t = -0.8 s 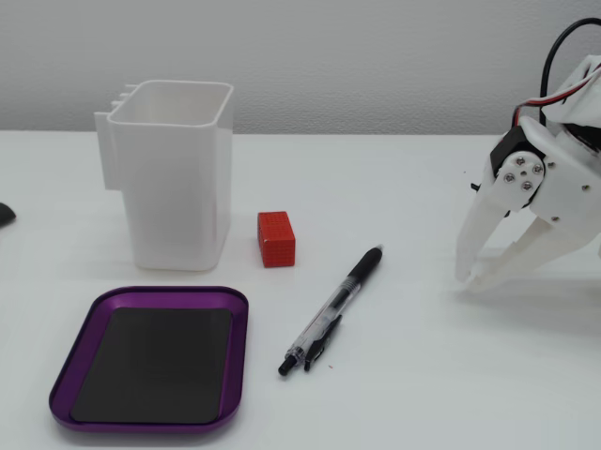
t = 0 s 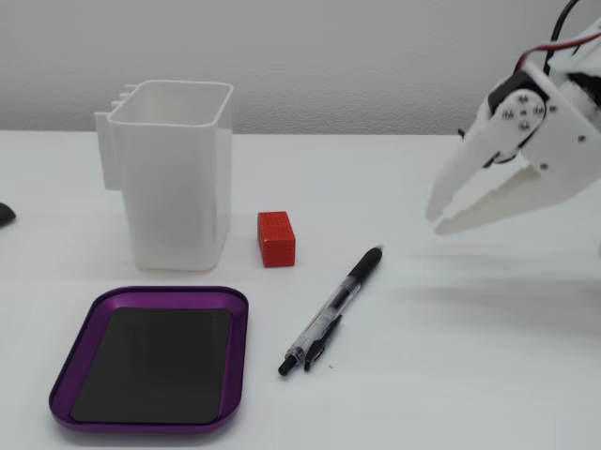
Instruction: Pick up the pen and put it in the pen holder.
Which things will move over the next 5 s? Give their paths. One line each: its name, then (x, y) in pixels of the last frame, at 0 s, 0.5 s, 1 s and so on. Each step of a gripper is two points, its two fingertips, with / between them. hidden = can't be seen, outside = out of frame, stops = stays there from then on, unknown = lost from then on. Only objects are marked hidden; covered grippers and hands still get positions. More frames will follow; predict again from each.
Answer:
black and clear pen: (332, 310) (332, 310) (332, 310) (332, 310) (332, 310) (332, 310) (329, 309) (326, 309) (329, 295) (311, 158) (219, 0)
white robot gripper: (430, 219)/(438, 233) (332, 198)/(402, 227) (279, 265)/(372, 293) (279, 243)/(358, 279) (290, 276)/(362, 308) (300, 308)/(367, 337) (295, 305)/(355, 328) (296, 304)/(344, 320) (321, 292)/(344, 302) (308, 156)/(328, 166) outside

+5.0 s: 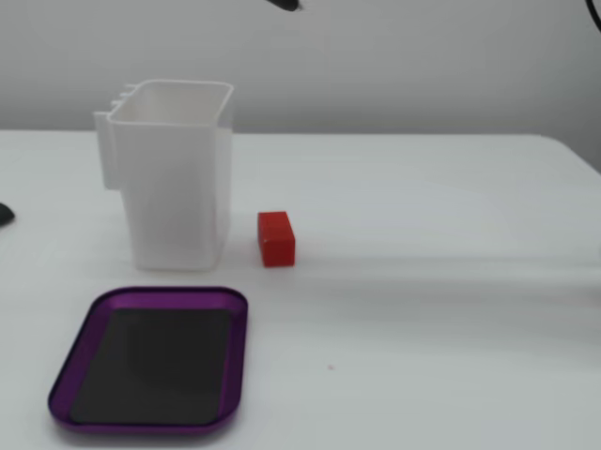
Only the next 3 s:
black and clear pen: (219, 0) (96, 0) (99, 18) (102, 37) (106, 51) (170, 147) (184, 177)
white robot gripper: outside outside outside outside (105, 40)/(109, 65) (111, 30)/(122, 70) (139, 5)/(155, 37)

